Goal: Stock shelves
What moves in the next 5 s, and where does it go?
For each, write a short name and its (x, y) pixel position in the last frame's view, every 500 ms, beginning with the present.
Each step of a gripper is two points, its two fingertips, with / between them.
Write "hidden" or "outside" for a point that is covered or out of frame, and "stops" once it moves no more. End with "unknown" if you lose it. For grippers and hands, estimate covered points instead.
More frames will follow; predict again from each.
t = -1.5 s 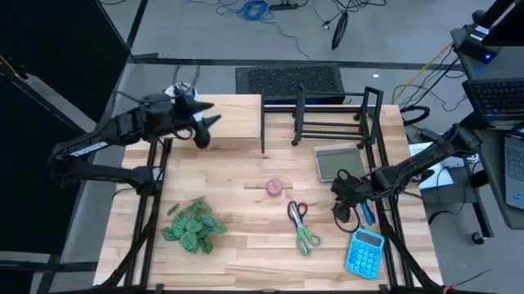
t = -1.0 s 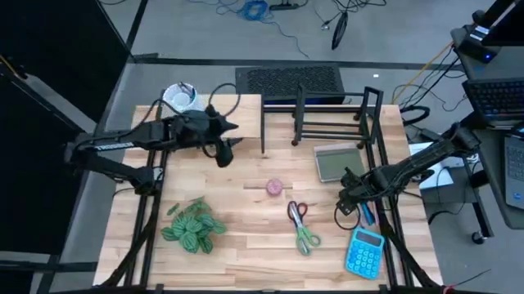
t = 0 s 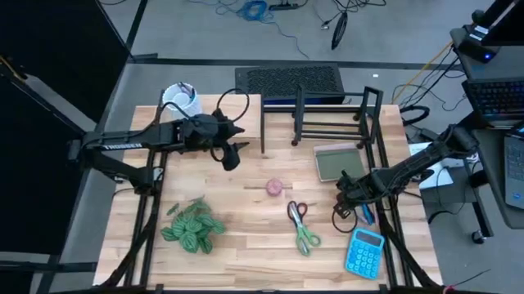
pale pink pen: (357, 210) (341, 204) (326, 198) (313, 193) (311, 192) (309, 191) (307, 187) (306, 180) (304, 173) (303, 170) (302, 169)
left gripper: (246, 130)/(250, 143) (254, 137)/(258, 151) (263, 145)/(266, 159) (271, 152)/(272, 166) (274, 156)/(275, 170) (277, 161)/(278, 175) (282, 163)/(283, 177) (292, 164)/(293, 177) (301, 164)/(303, 177) (305, 166)/(307, 174) (306, 167)/(307, 171)
right gripper: (354, 207)/(359, 207) (337, 200)/(340, 201) (321, 192)/(322, 195) (307, 186)/(307, 189) (305, 184)/(305, 187) (303, 182)/(303, 186) (302, 178)/(301, 182) (301, 172)/(300, 176) (301, 166)/(300, 170) (301, 164)/(300, 168) (303, 162)/(300, 173)

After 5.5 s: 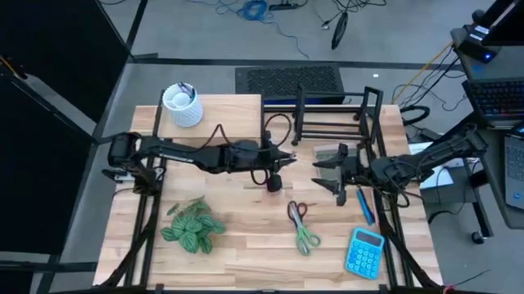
pale pink pen: (292, 159) (280, 152) (241, 125) (188, 97) (171, 96) (180, 94) (184, 94) stops
left gripper: (296, 155)/(296, 160) (282, 147)/(283, 151) (242, 119)/(244, 123) (189, 94)/(193, 96) (173, 92)/(177, 93) (182, 92)/(186, 94) (182, 91)/(192, 95) (192, 92)/(205, 99) (226, 119)/(234, 130) (242, 131)/(248, 143) (246, 133)/(251, 146)
right gripper: (312, 164)/(310, 179) (315, 171)/(313, 186) (312, 178)/(309, 191) (310, 181)/(306, 192) (308, 182)/(304, 194) (307, 182)/(303, 194) (307, 182)/(303, 194) (314, 187)/(310, 199) (332, 195)/(329, 205) (340, 198)/(341, 208) (345, 198)/(353, 207)

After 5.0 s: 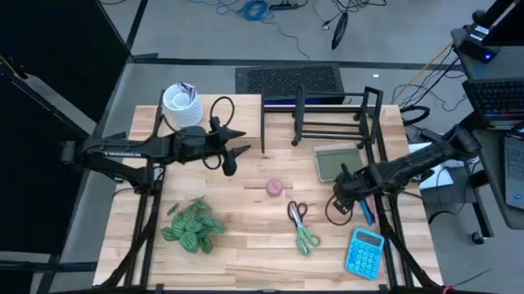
blue marker: (364, 207) (364, 207) (359, 209) (344, 209) (337, 210) (337, 209) (331, 208) (318, 208) (301, 201) (286, 185) (277, 169)
left gripper: (246, 133)/(251, 146) (248, 135)/(253, 148) (249, 136)/(253, 149) (249, 137)/(253, 150) (249, 137)/(253, 150) (249, 137)/(254, 150) (249, 137)/(254, 150) (250, 137)/(254, 150) (250, 139)/(255, 152) (256, 146)/(260, 159) (266, 155)/(268, 169)
right gripper: (345, 198)/(353, 207) (350, 204)/(362, 204) (353, 206)/(361, 205) (341, 207)/(347, 207) (333, 208)/(340, 207) (333, 208)/(339, 206) (328, 208)/(333, 205) (314, 204)/(316, 206) (296, 195)/(295, 200) (282, 179)/(280, 184) (274, 164)/(273, 169)

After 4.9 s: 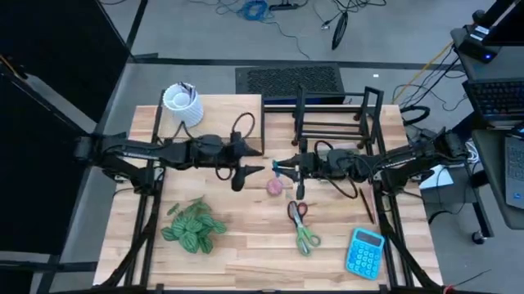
blue marker: (277, 169) (276, 168) (269, 157) (251, 136) (184, 97) (174, 97) (183, 94) (186, 95) (188, 96) stops
left gripper: (263, 154)/(265, 167) (277, 162)/(279, 176) (270, 152)/(272, 161) (253, 132)/(255, 136) (182, 96)/(186, 99) (174, 96)/(179, 97) (181, 94)/(185, 97) (193, 100)/(198, 104) (207, 107)/(213, 114) (221, 114)/(227, 124) (233, 126)/(239, 137)
right gripper: (274, 164)/(273, 169) (274, 164)/(273, 169) (282, 159)/(281, 170) (295, 154)/(294, 170) (292, 161)/(291, 175) (285, 167)/(283, 180) (284, 167)/(282, 180) (298, 174)/(297, 186) (316, 183)/(317, 194) (334, 192)/(337, 203) (342, 196)/(348, 205)

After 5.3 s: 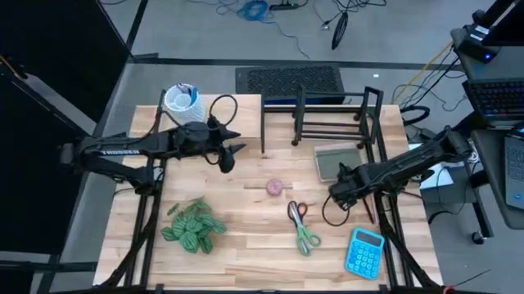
dark brown pen: (367, 206) (367, 206) (367, 206) (366, 206) (358, 212) (355, 214) (353, 215) (351, 216) (346, 217) (331, 217) (323, 224)
right gripper: (346, 198)/(354, 206) (353, 203)/(364, 204) (353, 204)/(365, 201) (359, 203)/(366, 202) (349, 208)/(354, 207) (345, 210)/(350, 209) (344, 212)/(349, 210) (343, 214)/(348, 212) (339, 215)/(344, 213) (329, 216)/(332, 216) (326, 221)/(328, 228)

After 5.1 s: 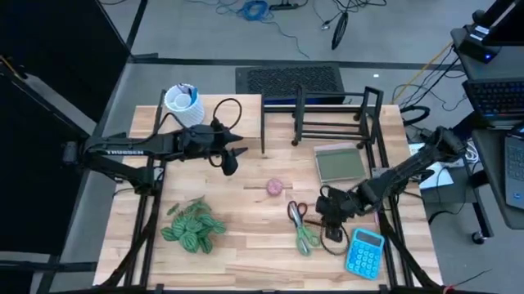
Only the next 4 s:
dark brown pen: (322, 225) (322, 225) (321, 225) (320, 225) (313, 220) (307, 215) (308, 213) stops
right gripper: (326, 221)/(327, 230) (322, 220)/(319, 229) (315, 221)/(314, 226) (315, 221)/(314, 226) (313, 216)/(312, 220) (311, 212)/(310, 215) (308, 209)/(307, 213) (306, 206)/(304, 211) (304, 204)/(302, 210)

